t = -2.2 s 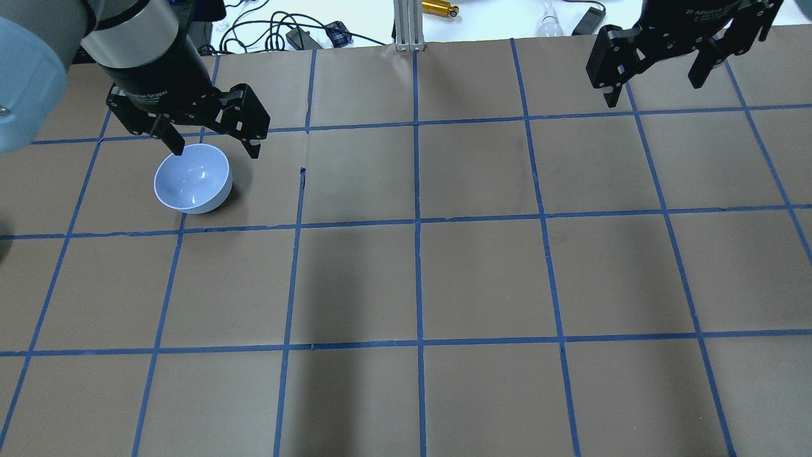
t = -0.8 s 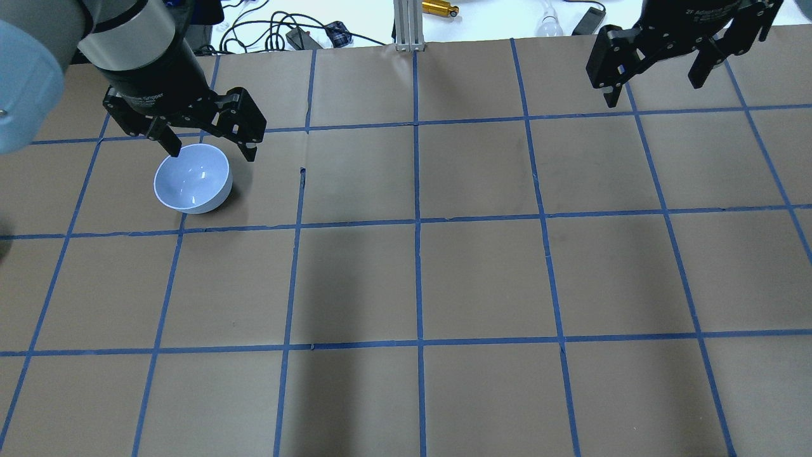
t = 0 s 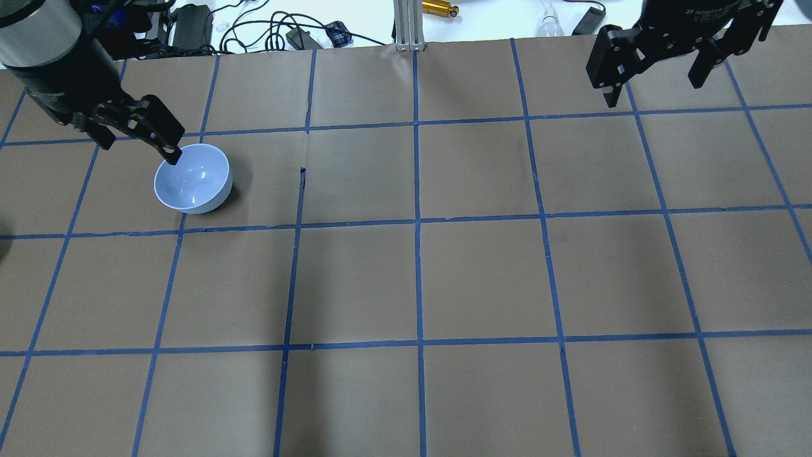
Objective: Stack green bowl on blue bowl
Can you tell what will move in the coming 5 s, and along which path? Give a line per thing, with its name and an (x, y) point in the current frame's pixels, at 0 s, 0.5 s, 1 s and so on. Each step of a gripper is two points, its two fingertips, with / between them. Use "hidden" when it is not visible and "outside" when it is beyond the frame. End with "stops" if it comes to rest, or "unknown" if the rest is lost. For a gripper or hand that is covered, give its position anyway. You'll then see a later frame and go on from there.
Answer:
robot's left gripper: (113, 145)/(176, 159) (42, 170)/(95, 186) outside/(1, 228) outside outside outside outside outside outside stops

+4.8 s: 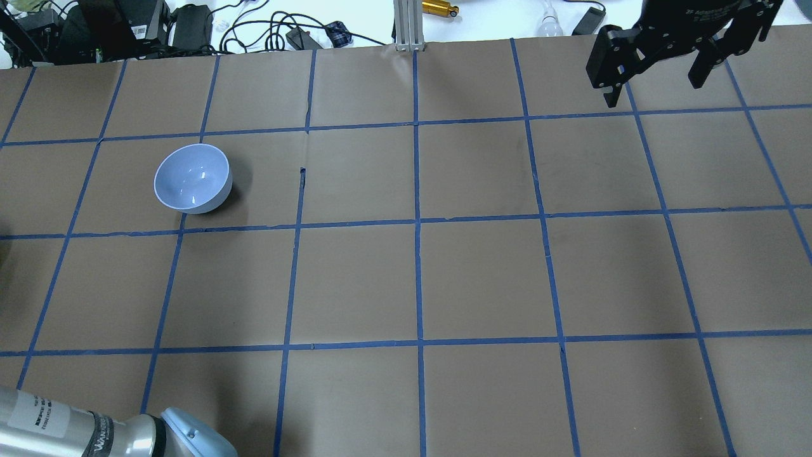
green bowl: hidden hidden hidden hidden hidden hidden hidden (0, 180) (88, 128) (163, 127) (179, 150)
robot's left gripper: outside outside outside outside outside outside outside outside (74, 160)/(73, 163) (167, 163)/(166, 165) (171, 186)/(171, 188)

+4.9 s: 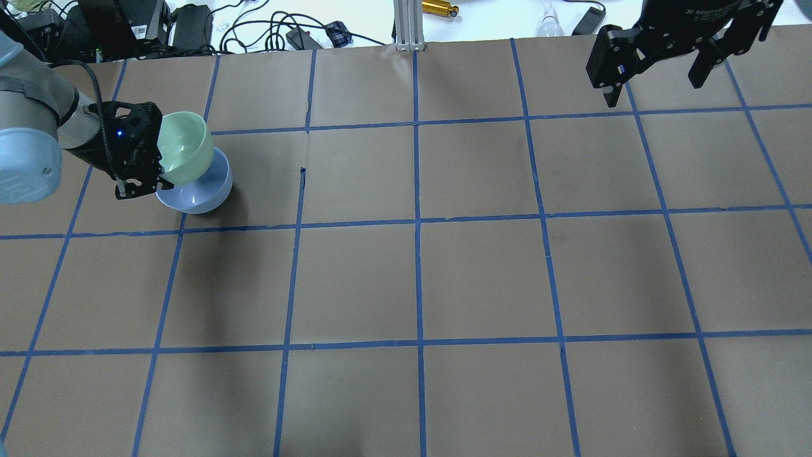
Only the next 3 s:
green bowl: (179, 147) (179, 163) (184, 173) stops
robot's left gripper: (171, 183)/(171, 185) (170, 192)/(169, 194) (173, 191)/(171, 205) (165, 156)/(165, 199) (173, 124)/(193, 161) (198, 125)/(244, 144) (206, 138)/(268, 148)

